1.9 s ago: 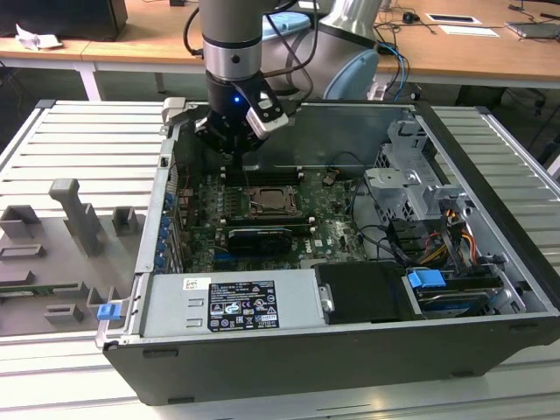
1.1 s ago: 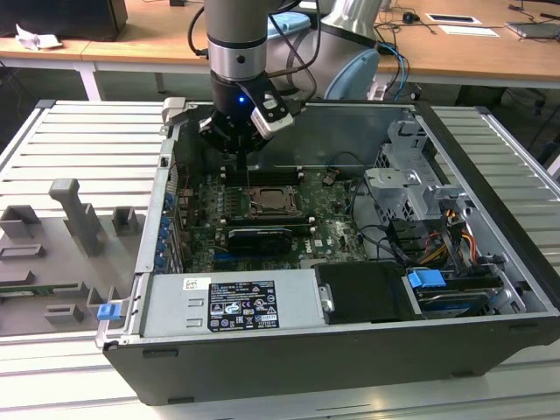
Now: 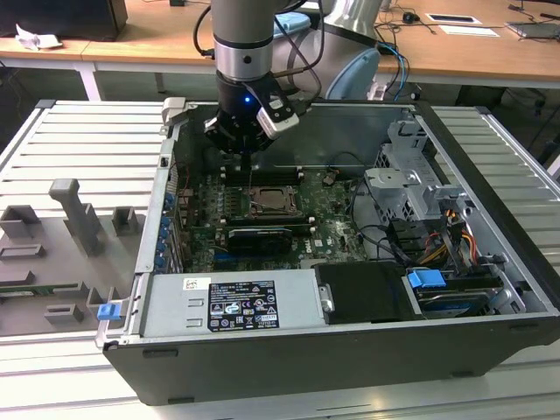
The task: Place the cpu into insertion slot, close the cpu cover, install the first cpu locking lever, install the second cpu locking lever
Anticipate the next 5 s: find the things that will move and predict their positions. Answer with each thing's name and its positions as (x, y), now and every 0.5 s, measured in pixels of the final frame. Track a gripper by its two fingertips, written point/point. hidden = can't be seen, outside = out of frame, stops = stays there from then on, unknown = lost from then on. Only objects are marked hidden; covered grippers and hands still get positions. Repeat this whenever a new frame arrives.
first metal cpu locking lever: (251, 178) (267, 179) stops
gripper: (245, 171)/(245, 171) (246, 171)/(246, 171) (247, 171)/(247, 171) (248, 171)/(248, 171) (250, 171)/(250, 171) (257, 172)/(256, 172) (262, 176)/(261, 176) (265, 178)/(264, 178) (266, 178)/(266, 178) (269, 180)/(268, 180) (272, 181)/(271, 181)

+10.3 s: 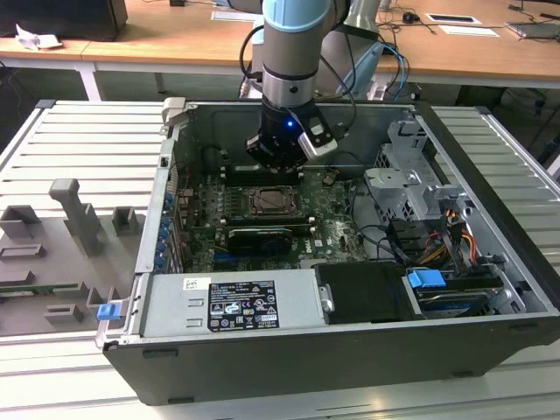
gripper: (280, 184)/(280, 184) (280, 185)/(280, 185) (280, 186)/(280, 186) (281, 187)/(280, 187) (281, 186)/(280, 186) (282, 178)/(282, 178) (282, 182)/(282, 182) (283, 189)/(283, 189) (284, 194)/(283, 194) (284, 199)/(284, 199) (285, 203)/(285, 203)

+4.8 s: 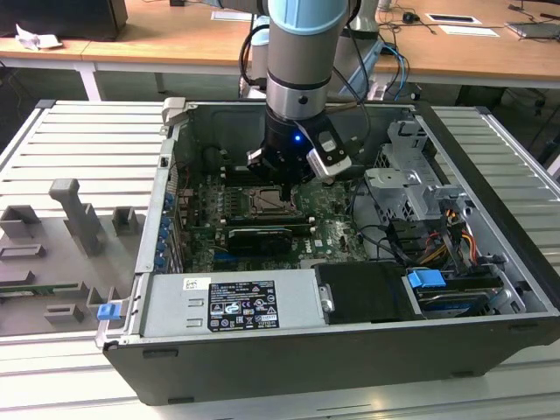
second metal cpu locking lever: (273, 204) (272, 205) (272, 206) (271, 207) (271, 209) (270, 210) (270, 212) stops
gripper: (285, 201)/(284, 201) (285, 205)/(285, 205) (275, 208)/(275, 208) (266, 212)/(266, 212) (263, 214)/(262, 214) (260, 217)/(260, 217) (256, 217)/(256, 217) (251, 216)/(251, 216) stops

